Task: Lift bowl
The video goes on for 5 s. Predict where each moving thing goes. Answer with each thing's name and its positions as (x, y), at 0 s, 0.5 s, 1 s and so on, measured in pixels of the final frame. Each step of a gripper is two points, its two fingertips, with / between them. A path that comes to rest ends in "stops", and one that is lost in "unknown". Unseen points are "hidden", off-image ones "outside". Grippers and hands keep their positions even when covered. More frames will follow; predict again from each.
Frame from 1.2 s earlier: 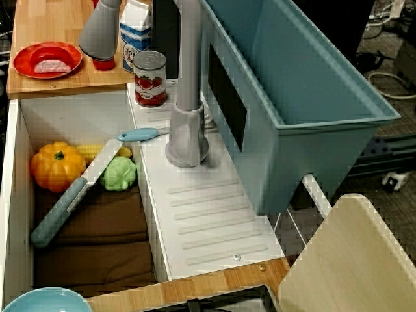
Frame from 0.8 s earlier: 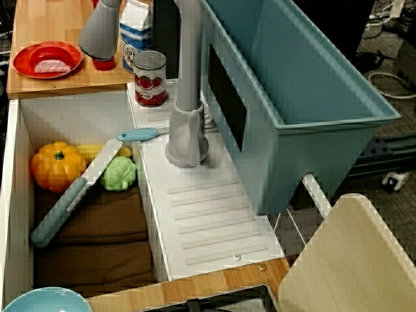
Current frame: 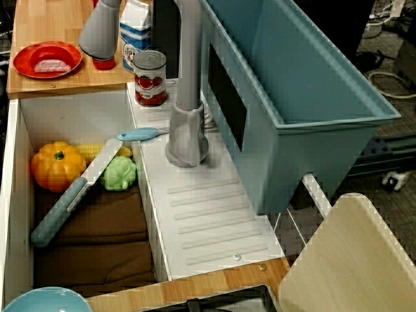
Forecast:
light blue bowl: (47, 304) (47, 304) (47, 304) (47, 304) (47, 304) (47, 304) (42, 305) (27, 308) (13, 296) hidden hidden
black robot gripper: outside outside (36, 270)/(5, 285) (58, 279)/(28, 294) outside outside outside outside outside outside outside

